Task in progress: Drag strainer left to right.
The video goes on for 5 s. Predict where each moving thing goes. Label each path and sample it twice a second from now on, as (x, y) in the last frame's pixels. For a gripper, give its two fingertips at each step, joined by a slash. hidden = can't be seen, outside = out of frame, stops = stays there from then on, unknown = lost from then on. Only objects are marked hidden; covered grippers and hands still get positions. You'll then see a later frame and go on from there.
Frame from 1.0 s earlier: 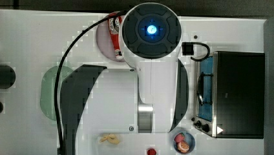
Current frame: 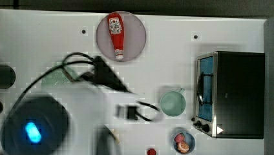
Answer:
green oval strainer: (60, 92) (60, 92) (61, 92) (67, 91) (73, 89) (85, 90) (105, 90) (128, 88) (147, 90) (152, 90) (151, 90)
green mug: (173, 103) (173, 103) (173, 103) (173, 103) (173, 103) (173, 103) (173, 103) (174, 103) (176, 104) (180, 104) (180, 104)
gripper: (115, 107)/(96, 83) (67, 112)/(58, 92) (50, 108)/(47, 89) (73, 105)/(72, 88) (85, 98)/(86, 81) (97, 104)/(99, 86) (115, 102)/(116, 85) (138, 99)/(139, 82) (155, 103)/(157, 86) (159, 103)/(159, 86) (155, 98)/(147, 79)

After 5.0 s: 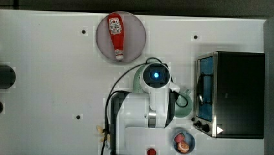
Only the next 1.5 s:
gripper: (155, 100)/(148, 81) (170, 96)/(153, 71) (176, 108)/(153, 82) (176, 109)/(154, 87)

